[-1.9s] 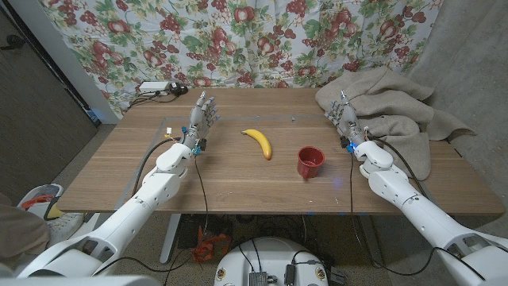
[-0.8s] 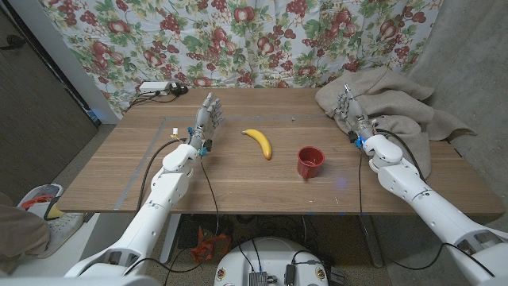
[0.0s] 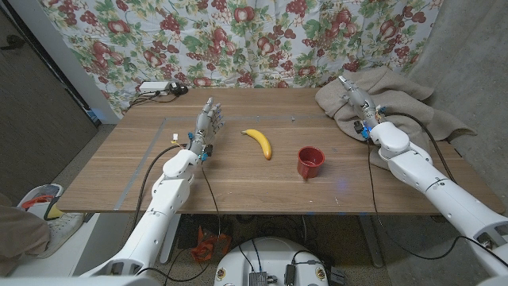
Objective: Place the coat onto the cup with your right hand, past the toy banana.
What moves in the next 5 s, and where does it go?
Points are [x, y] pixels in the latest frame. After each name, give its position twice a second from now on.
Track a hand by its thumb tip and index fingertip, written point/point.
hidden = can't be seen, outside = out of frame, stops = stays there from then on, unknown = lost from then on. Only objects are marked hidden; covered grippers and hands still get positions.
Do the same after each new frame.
right robot hand: [340, 76]/[344, 88] [338, 75]/[351, 79] [339, 76]/[355, 76] [338, 78]/[355, 74] [333, 83]/[352, 74] [330, 88]/[349, 74] [329, 93]/[347, 73] [327, 97]/[345, 72] [328, 100]/[346, 73] [330, 103]/[347, 76] [332, 105]/[350, 78]

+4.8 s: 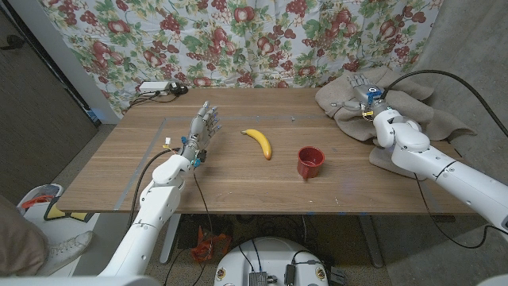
right robot hand: [331, 104]/[348, 77] [334, 106]/[352, 79] [336, 109]/[355, 82] [339, 111]/[358, 84] [340, 111]/[359, 85] [339, 112]/[357, 86] [337, 114]/[356, 87] [337, 114]/[354, 89] [337, 116]/[355, 90] stops

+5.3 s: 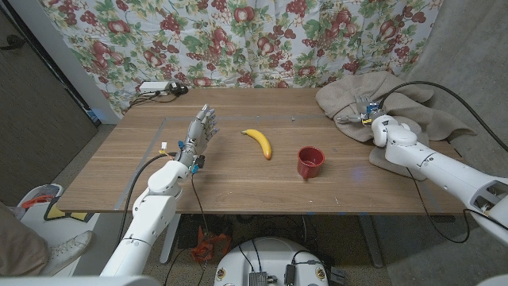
right robot hand: [337, 119]/[356, 96] [338, 120]/[356, 98] [339, 121]/[356, 99] [340, 121]/[356, 101] [341, 121]/[356, 101] [342, 121]/[356, 102] [344, 121]/[356, 102] [347, 120]/[356, 103] stops

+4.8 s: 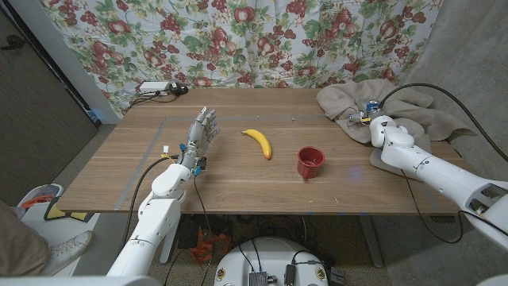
robot's right hand: [356, 122] [357, 124] [357, 124] [358, 124] [355, 124] [354, 124] [353, 125] [354, 124] [353, 120] [352, 115] [353, 108]

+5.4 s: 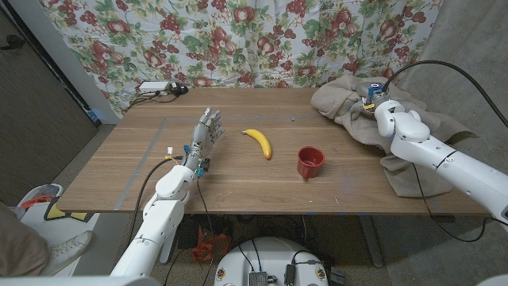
beige wool coat: [394, 128] [393, 127] [391, 128] [390, 127] [389, 127] [389, 127] [389, 128] [389, 129] [388, 132] [387, 134] [384, 137]
right robot hand: [350, 110]/[356, 92] [351, 104]/[356, 86] [352, 97]/[356, 79] [356, 89]/[359, 72] [361, 85]/[362, 68] [366, 80]/[365, 64] [367, 80]/[366, 63] [368, 82]/[366, 62] [365, 84]/[362, 62] [361, 86]/[356, 63] [358, 90]/[353, 66]

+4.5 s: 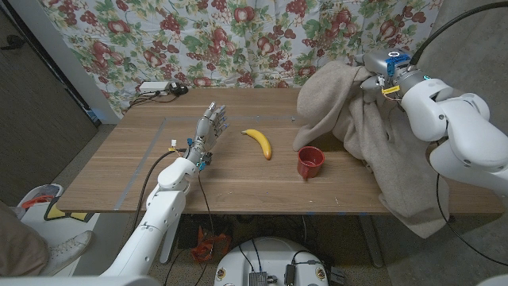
beige wool coat: [387, 134] [384, 137] [381, 139] [376, 142] [370, 146] [362, 150] [355, 153] [349, 158] [347, 162] [344, 165] [342, 167]
right robot hand: [361, 86]/[356, 63] [358, 90]/[353, 66] [357, 92]/[350, 67] [354, 93]/[347, 67] [350, 94]/[342, 68] [345, 95]/[336, 68] [340, 96]/[330, 69] [335, 99]/[325, 72] [330, 106]/[319, 80] [326, 113]/[314, 87] [325, 116]/[313, 91]

